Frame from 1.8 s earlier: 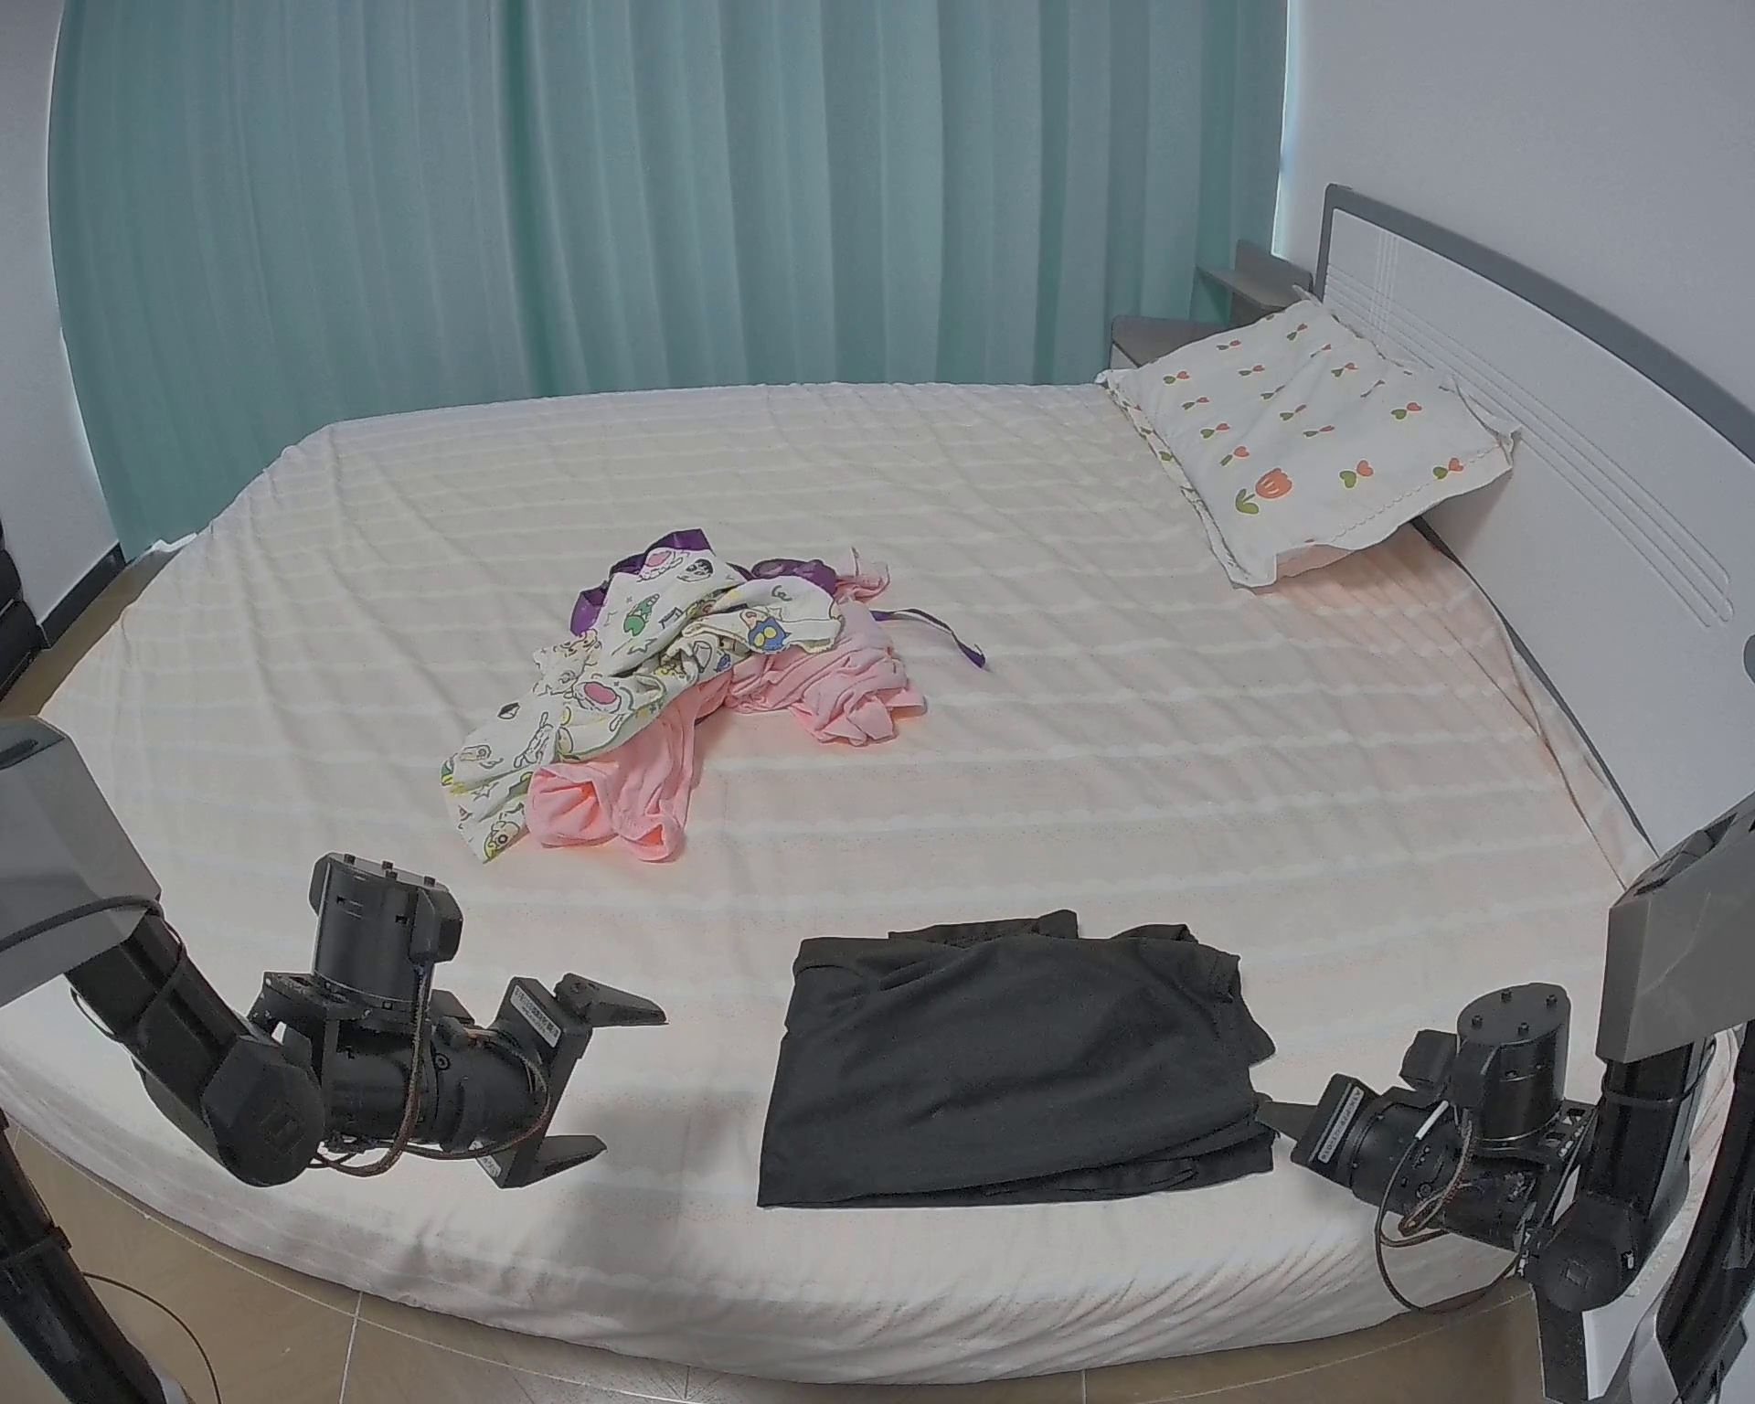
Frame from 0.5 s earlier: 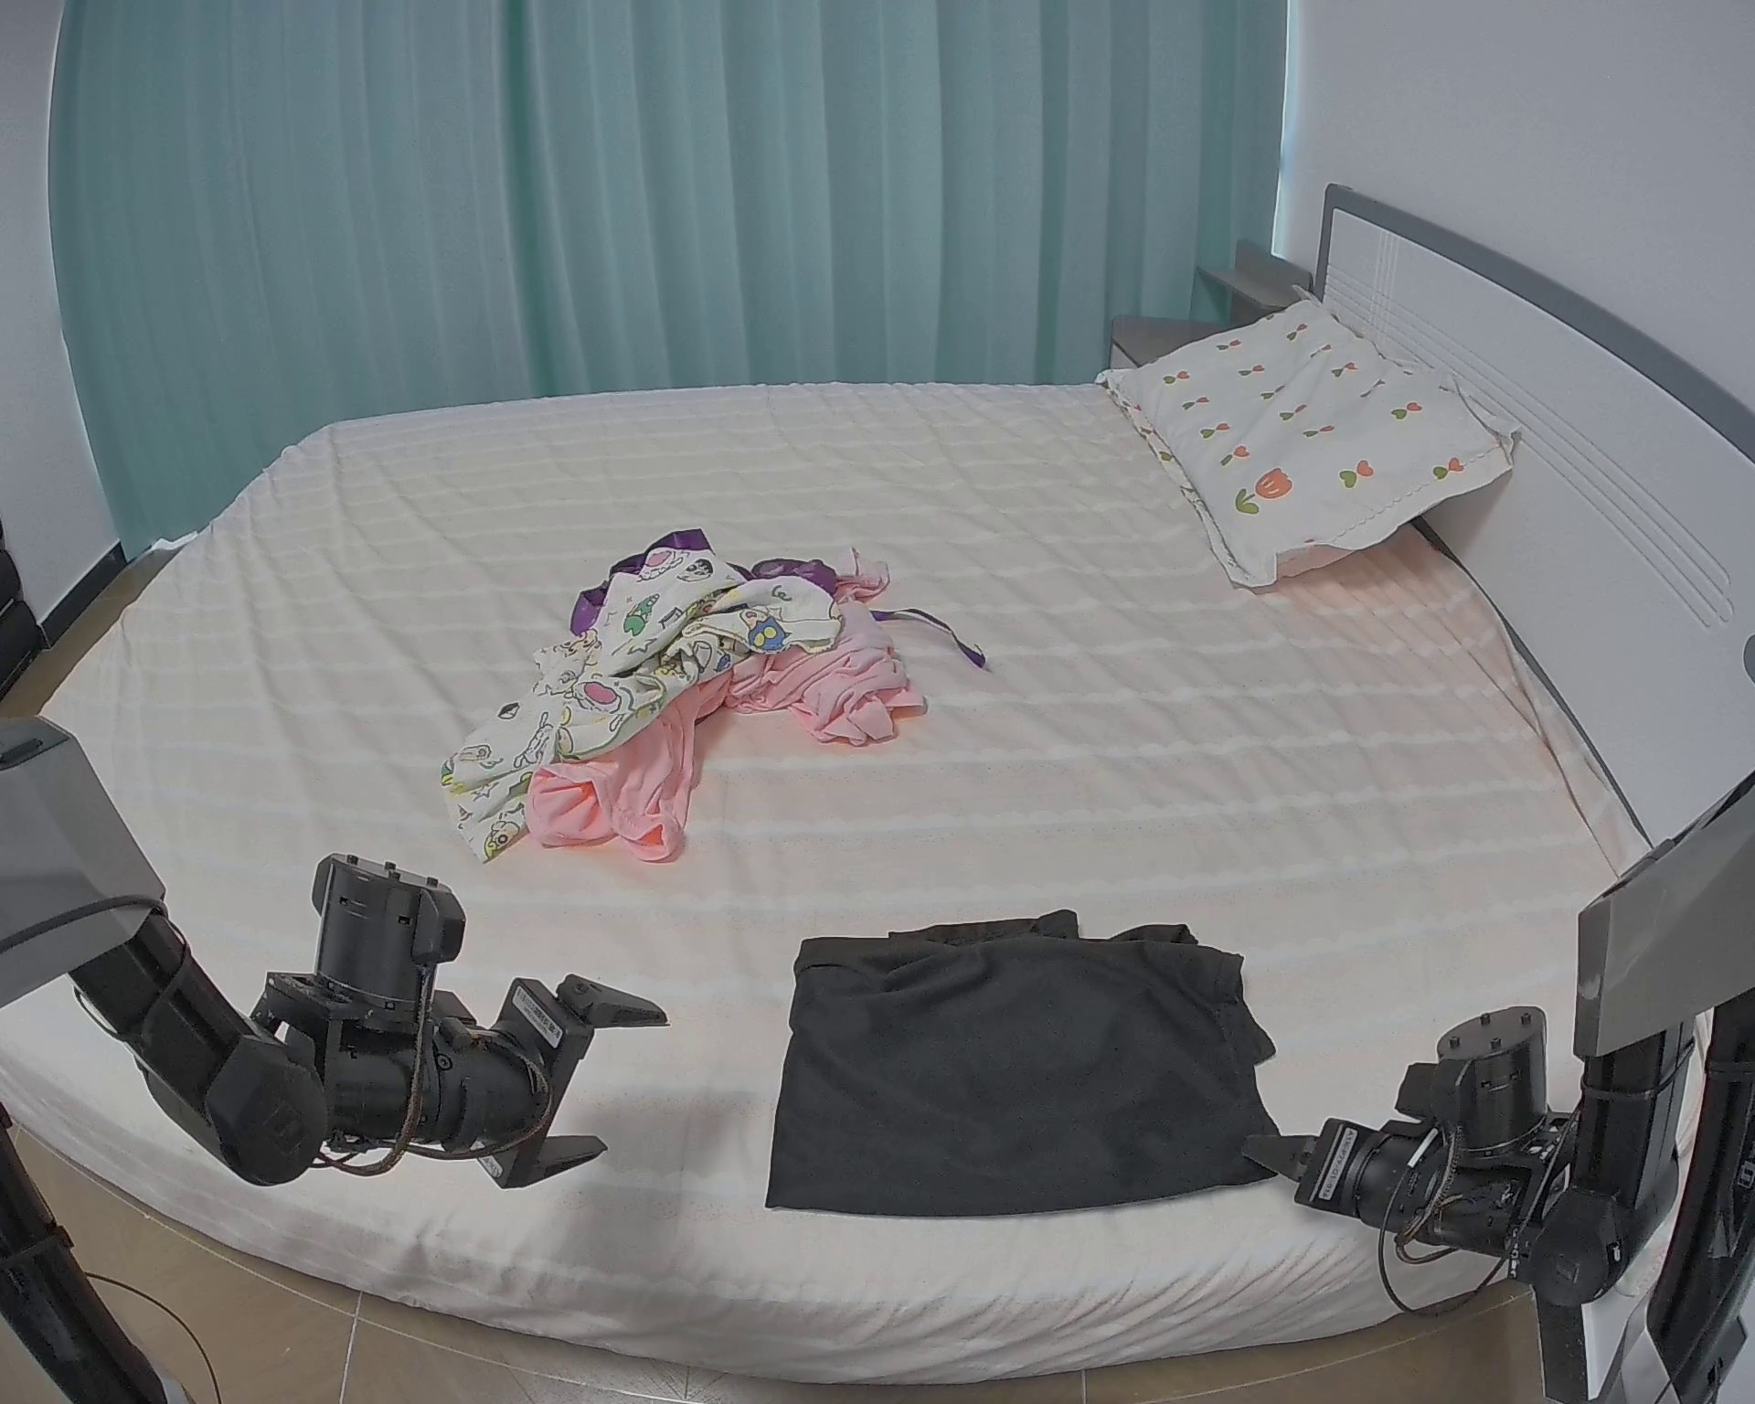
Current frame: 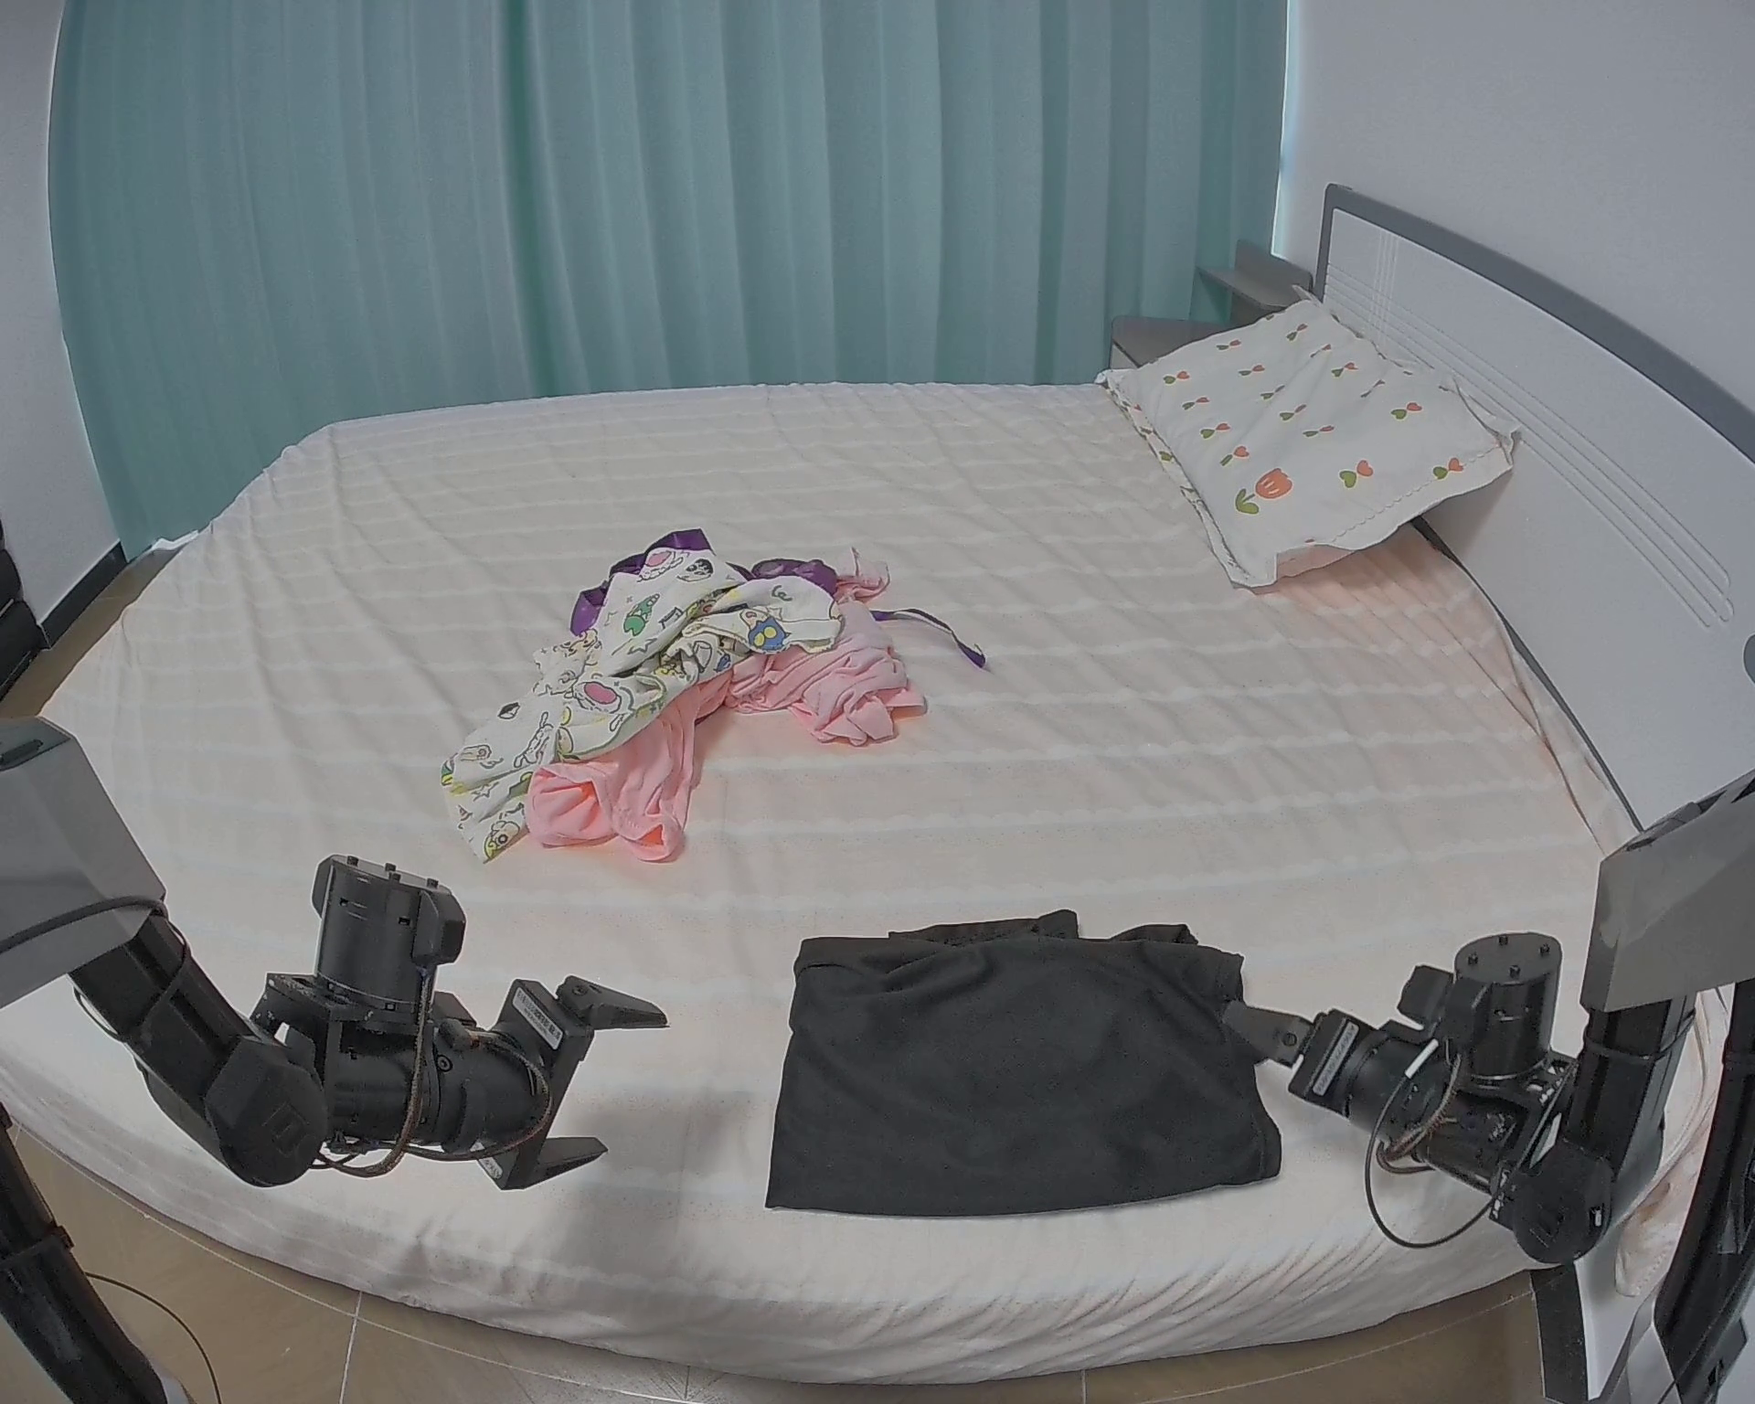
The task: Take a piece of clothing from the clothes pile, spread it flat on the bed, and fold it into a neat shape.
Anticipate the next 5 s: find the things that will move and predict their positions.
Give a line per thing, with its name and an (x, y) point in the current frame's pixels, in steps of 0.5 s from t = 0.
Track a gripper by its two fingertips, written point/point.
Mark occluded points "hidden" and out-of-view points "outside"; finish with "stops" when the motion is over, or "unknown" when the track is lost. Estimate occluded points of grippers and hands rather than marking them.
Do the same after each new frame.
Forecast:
black folded trousers: (1020, 1069) (1020, 1069) (1020, 1069) (1026, 1064) (1030, 1061) (1031, 1061) (1031, 1061) (1032, 1060) (975, 1063) (914, 1073) (910, 1083)
robot's left gripper: (604, 1144)/(663, 1020) (606, 1147)/(666, 1023) (609, 1150)/(669, 1026) (609, 1149)/(670, 1026) (607, 1148)/(669, 1026) (607, 1150)/(669, 1027) (607, 1149)/(670, 1028) (626, 1142)/(689, 1020) (651, 1151)/(718, 1027) (642, 1117)/(745, 1042) (629, 1059)/(740, 1007)
robot's right gripper: (1235, 1011)/(1319, 1052) (1170, 919)/(1245, 975) (1215, 927)/(1223, 933) (1244, 905)/(1247, 908) (1255, 904)/(1258, 907) (1232, 886)/(1291, 945) (1252, 899)/(1317, 963) (1262, 926)/(1326, 998) (1282, 927)/(1343, 1001) (1272, 938)/(1335, 1011) (1261, 947)/(1324, 1017)

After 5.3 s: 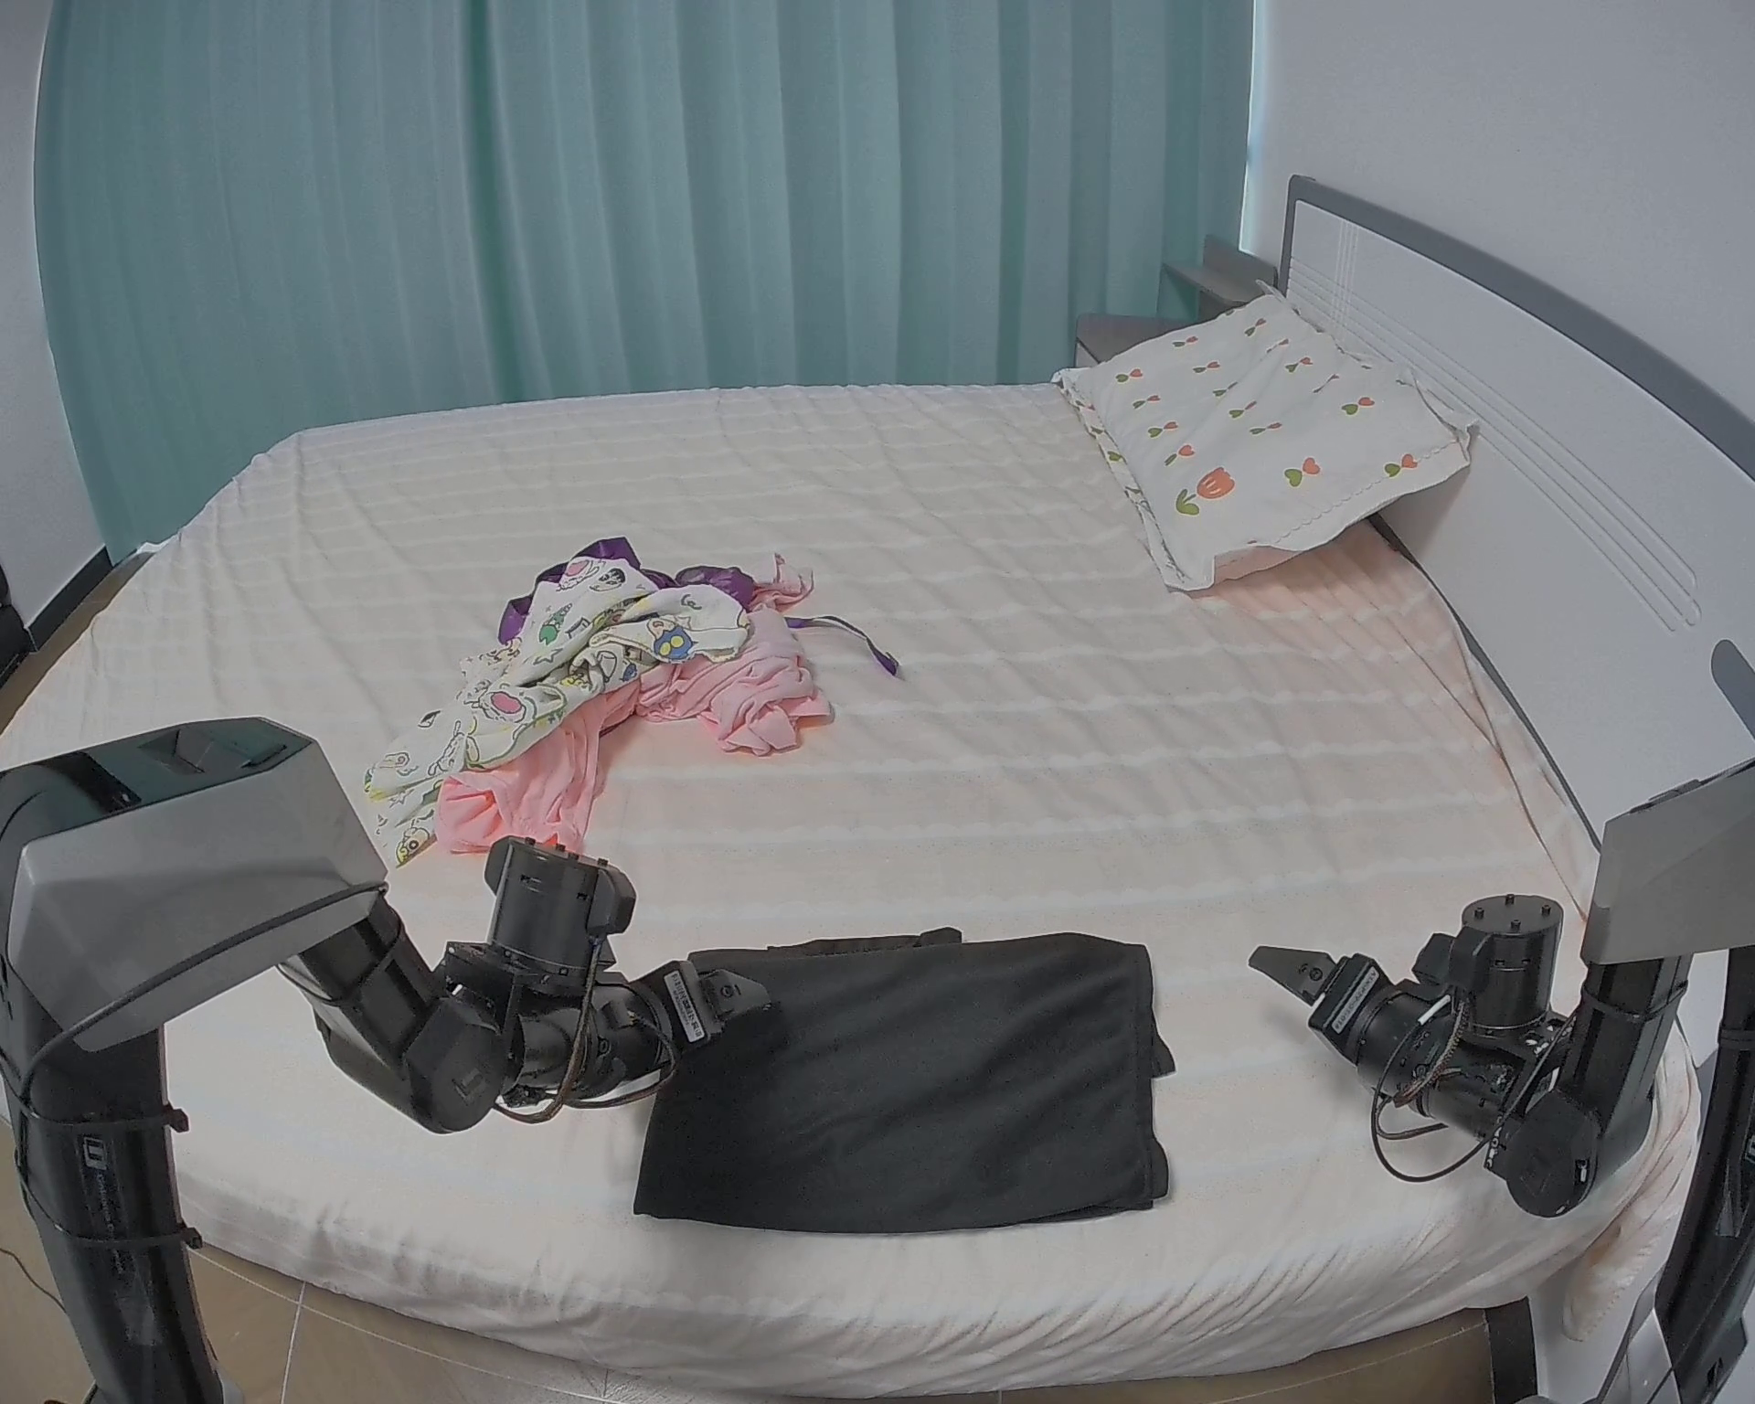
black folded trousers: (910, 1083) (910, 1083) (910, 1083) (899, 1087) (886, 1087) (870, 1089) (854, 1093) (837, 1098) (825, 1101) (814, 1102) (806, 1108)
robot's left gripper: (653, 1051)/(762, 999) (675, 1072)/(781, 1022) (686, 1069)/(792, 1020) (720, 1075)/(728, 1072) (682, 1054)/(690, 1050) (658, 1049)/(665, 1044) (639, 1059)/(646, 1054) (625, 1064)/(632, 1060) (613, 1067)/(619, 1063) stops

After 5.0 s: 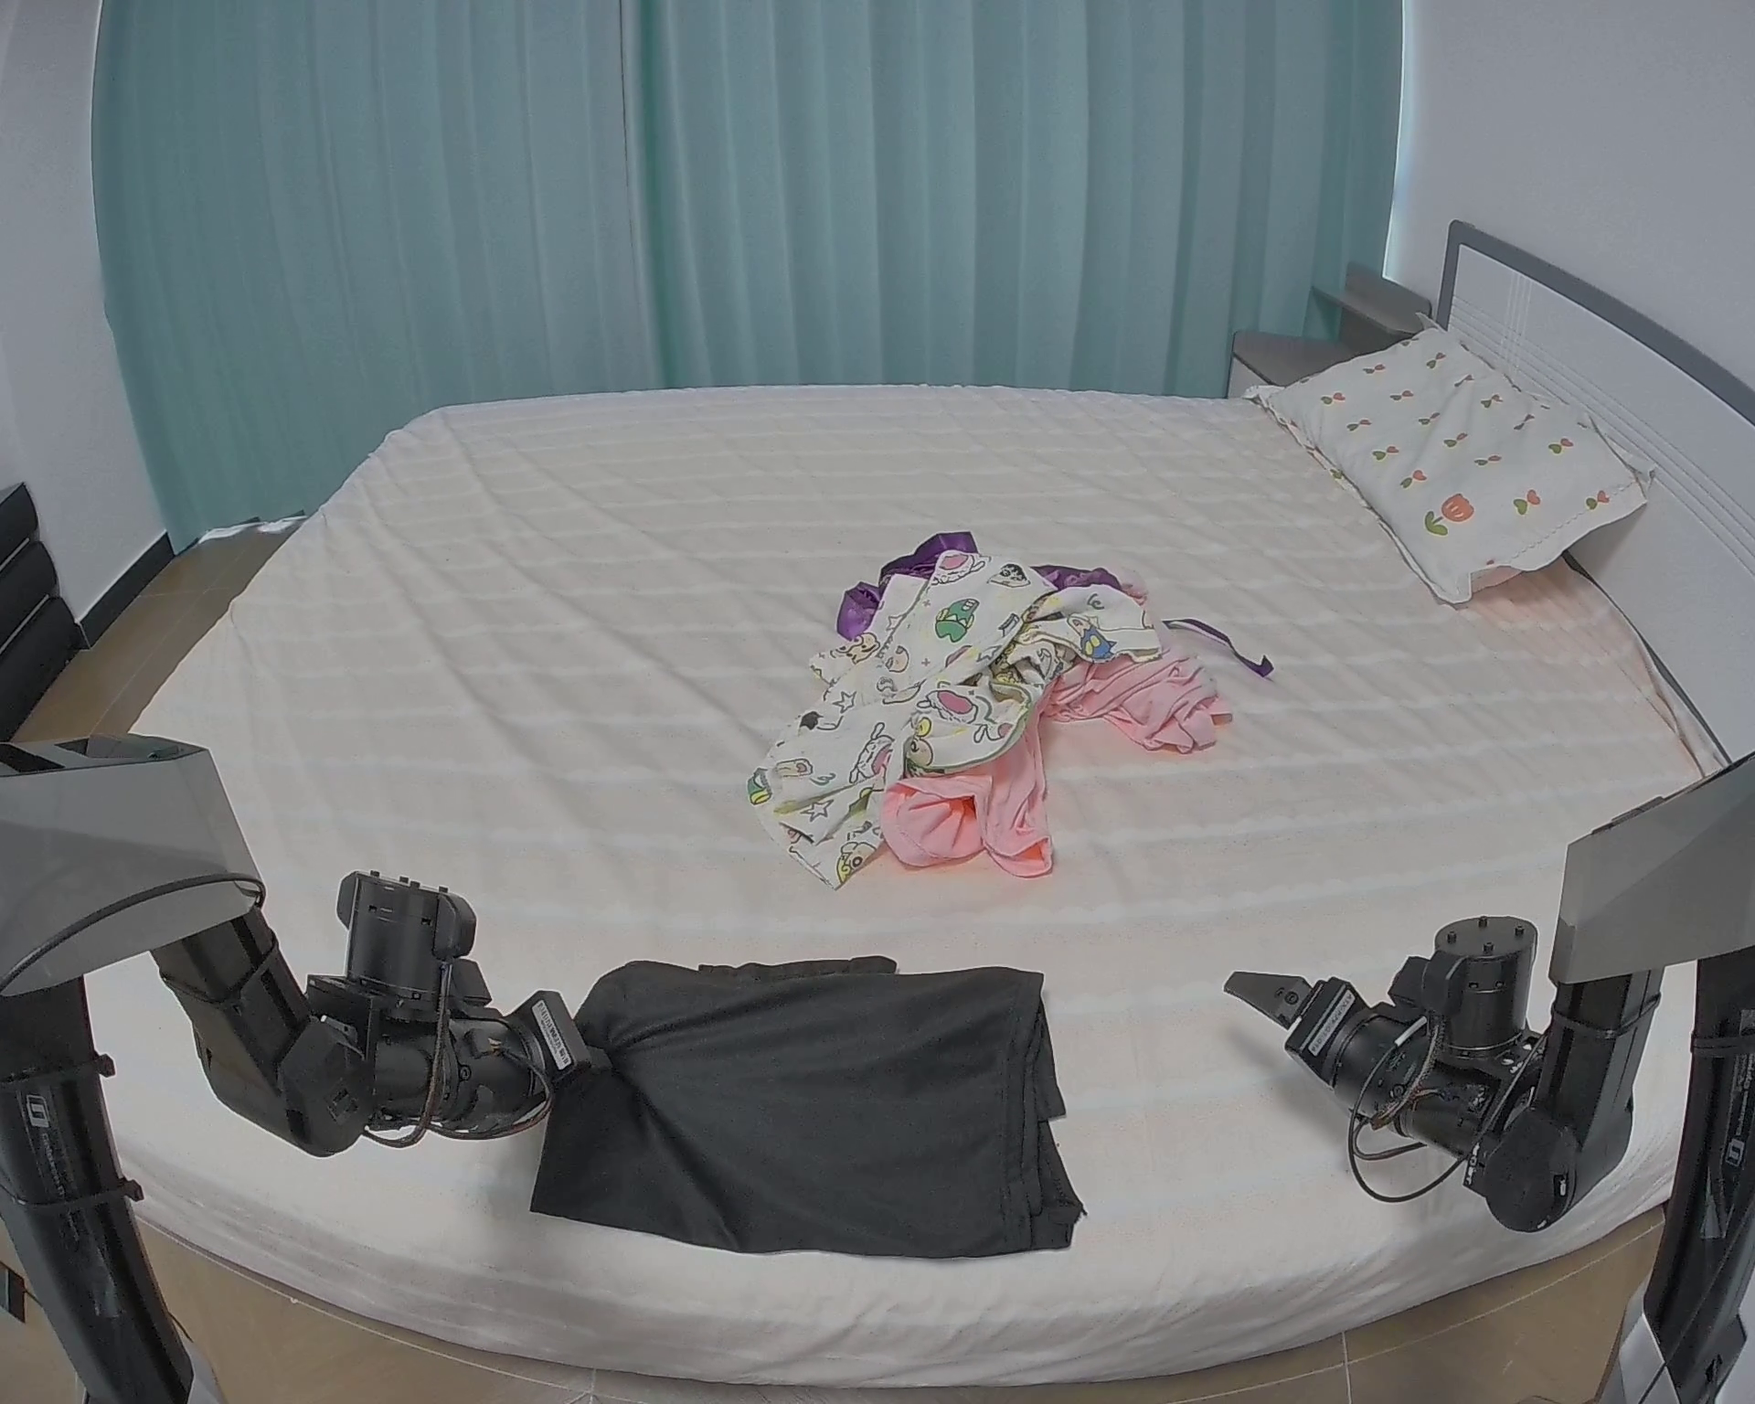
black folded trousers: (806, 1108) (809, 1119) (809, 1101) (809, 1083) (809, 1073) (807, 1077) (803, 1081) (805, 1085) (810, 1090) (814, 1094) (815, 1105)
robot's left gripper: (600, 1066)/(607, 1061) (543, 1085)/(629, 1018) (517, 1147)/(600, 1089) (524, 1137)/(609, 1092) (557, 1162)/(621, 1134) (572, 1197)/(578, 1195) (567, 1199)/(573, 1197) (567, 1202)/(573, 1200) (567, 1209)/(576, 1205) (528, 1212)/(618, 1179) (503, 1118)/(576, 1056)
robot's right gripper: (1238, 978)/(1301, 1046) (1230, 985)/(1295, 1053) (1198, 1018)/(1270, 1079) (1186, 1033)/(1260, 1091) (1162, 1035)/(1239, 1091) (1049, 1116)/(1144, 1149) (987, 1162)/(1092, 1178) (1054, 1186)/(1060, 1187) (1082, 1194)/(1088, 1195) (1042, 1143)/(1143, 1168) (1076, 1089)/(1169, 1130)

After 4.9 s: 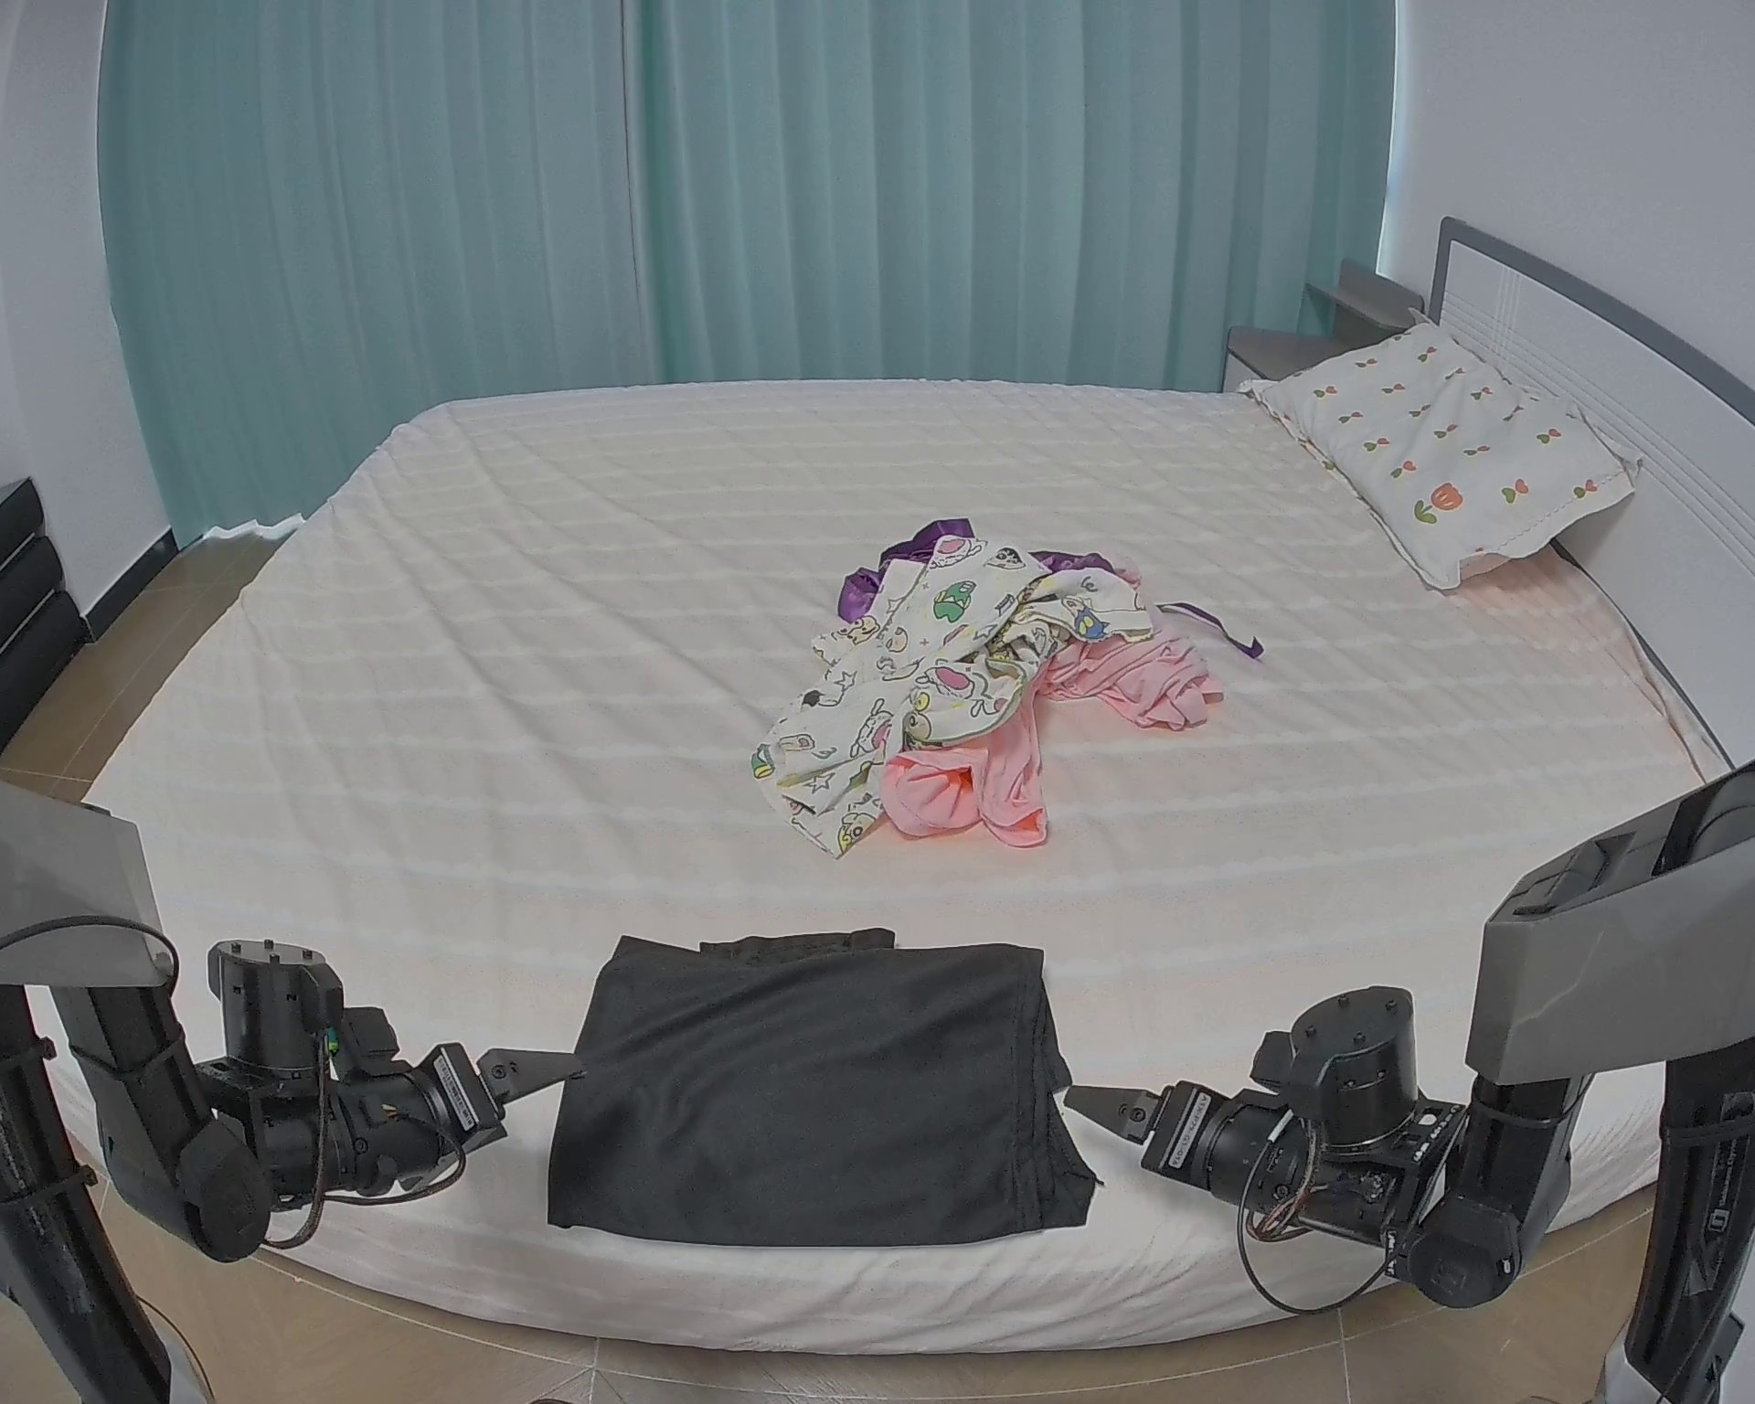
black folded trousers: (814, 1094) (816, 1150) (814, 1188) stops
robot's left gripper: (505, 1129)/(580, 1068) (499, 1083)/(569, 1019) (551, 1051)/(631, 988) (593, 1063)/(653, 1017) (614, 1038)/(619, 1033) stops
robot's right gripper: (1075, 1090)/(1168, 1129) (1075, 1083)/(1167, 1125) (1071, 1085)/(1164, 1127) (1063, 1080)/(1155, 1122) (1014, 1002)/(1102, 1051) (1031, 1004)/(1061, 1022) (1072, 995)/(1076, 998) (1031, 983)/(1085, 1015) (1010, 1002)/(1079, 1040) (1049, 1022)/(1054, 1024) (1031, 1010)/(1080, 1037)

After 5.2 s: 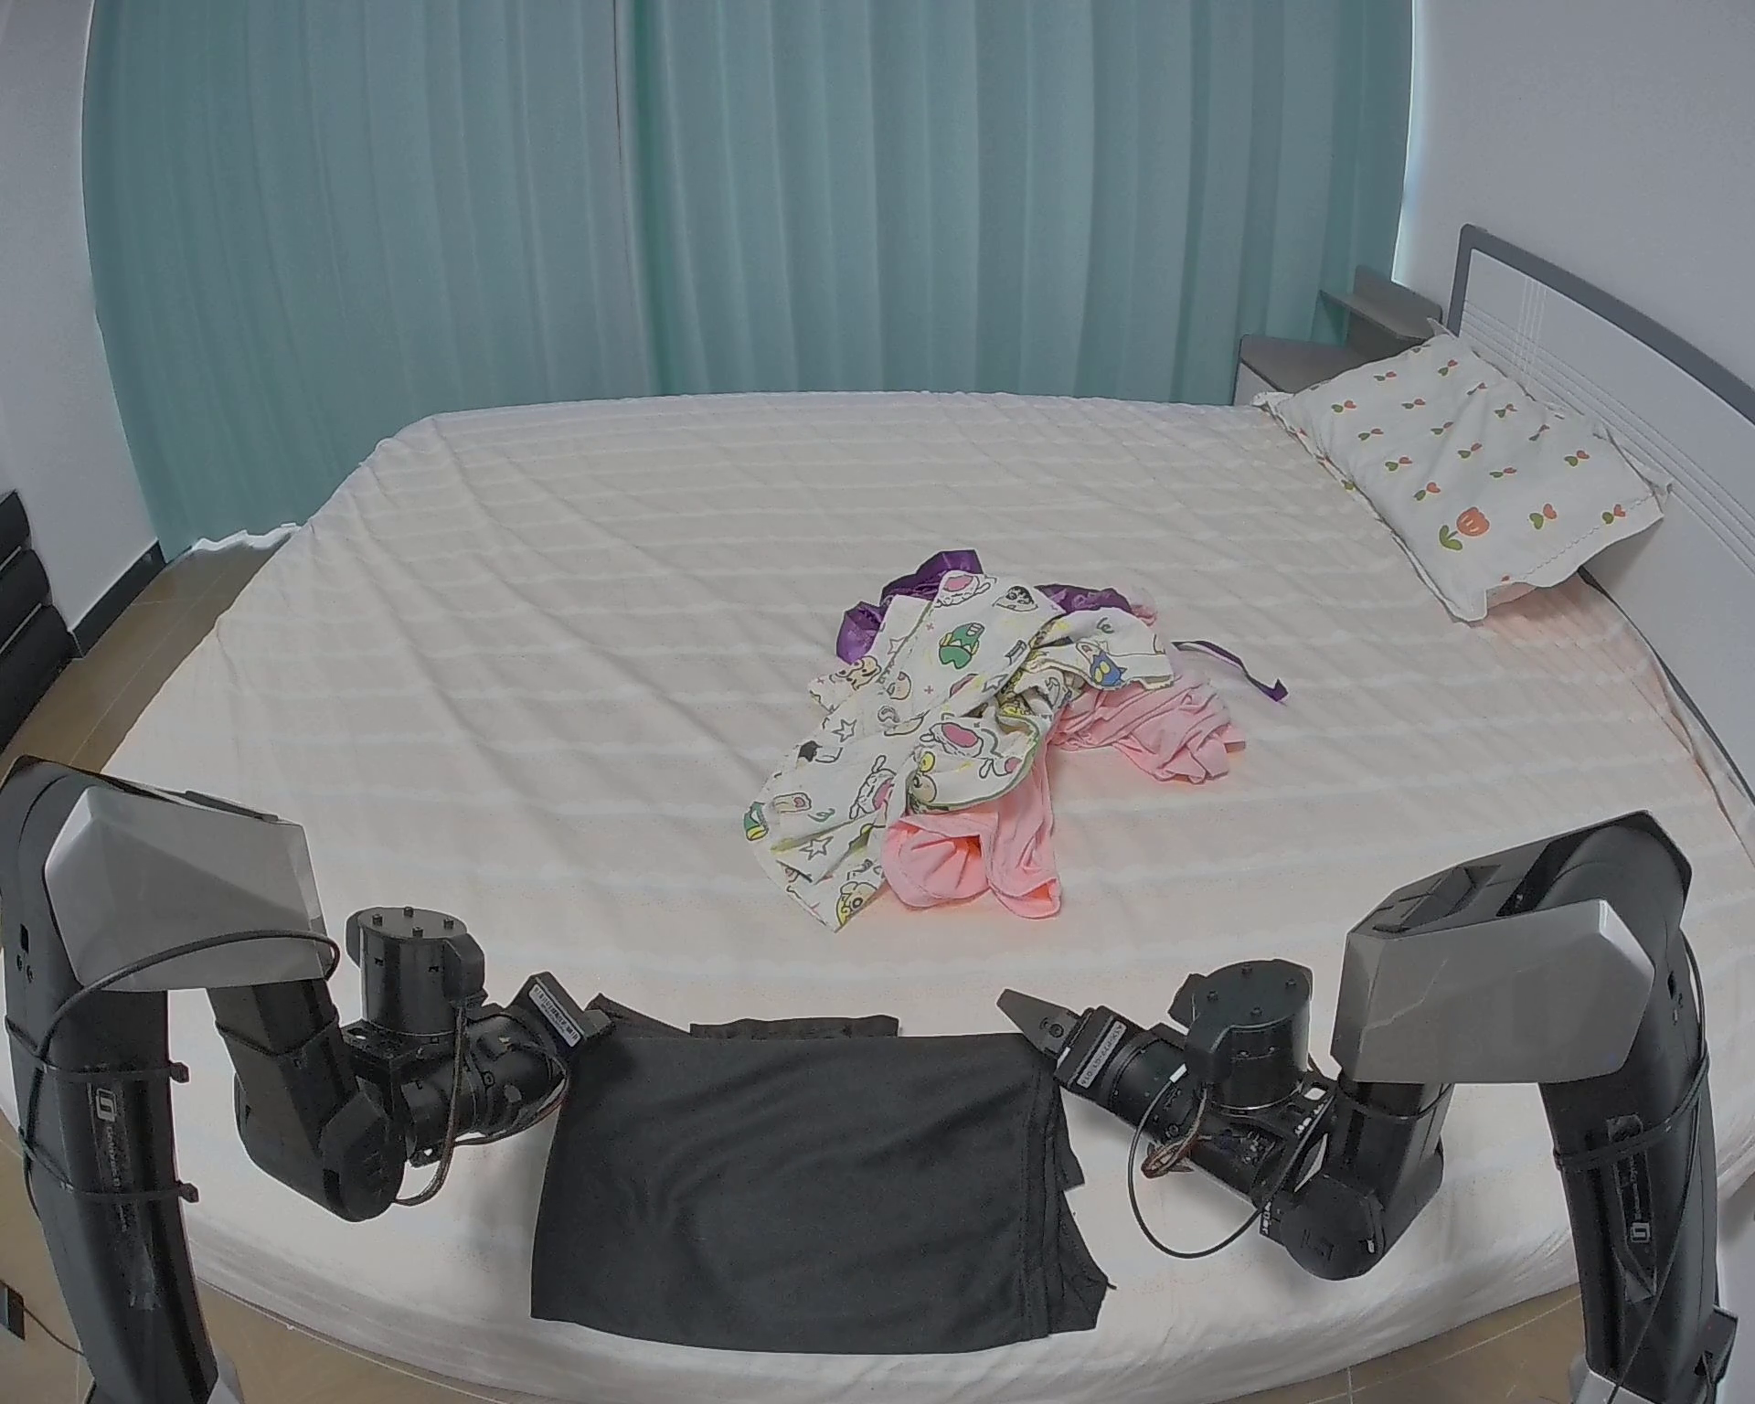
robot's left gripper: (602, 1025)/(607, 1020) (602, 1026)/(607, 1021) (590, 1031)/(594, 1026) (570, 1059)/(620, 1002) (523, 1053)/(586, 966) (384, 922)/(452, 836) (282, 989)/(358, 930) (174, 1086)/(271, 1095) (90, 1170)/(212, 1228) stops
robot's right gripper: (1011, 993)/(1096, 1041) (1041, 1027)/(1048, 1031) (1053, 1022)/(1058, 1025) (1009, 1007)/(1090, 1051) (1088, 914)/(1167, 973) (1281, 756)/(1361, 821) (1514, 852)/(1598, 875) (1644, 1075)/(1725, 1052) (1661, 1160)/outside stops

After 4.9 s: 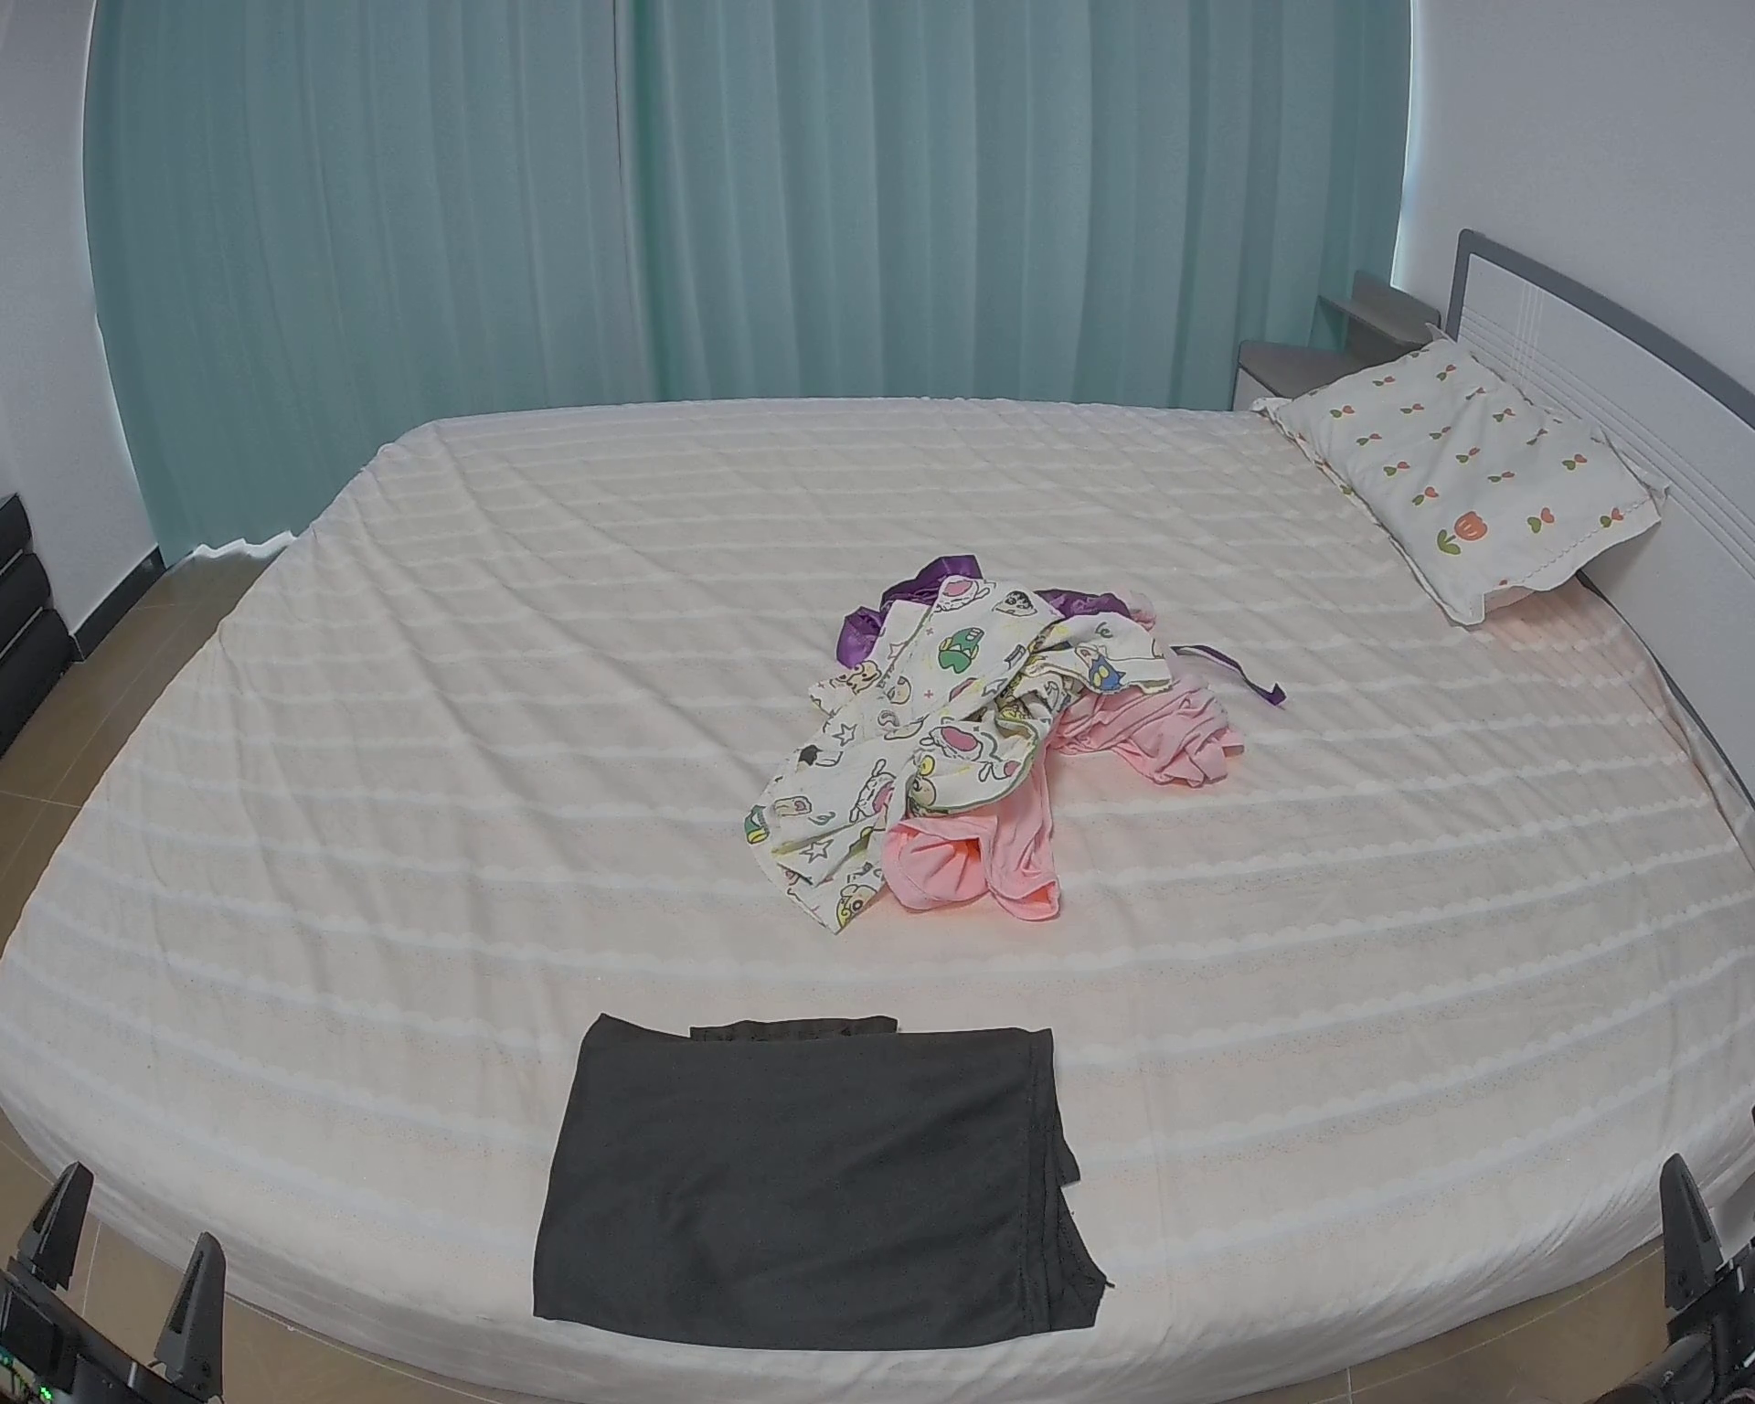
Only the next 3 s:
robot's right gripper: (1678, 1152)/outside (1673, 1158)/outside (1660, 1174)/(1752, 1098) (1690, 1145)/outside (1646, 1185)/(1741, 1119) stops

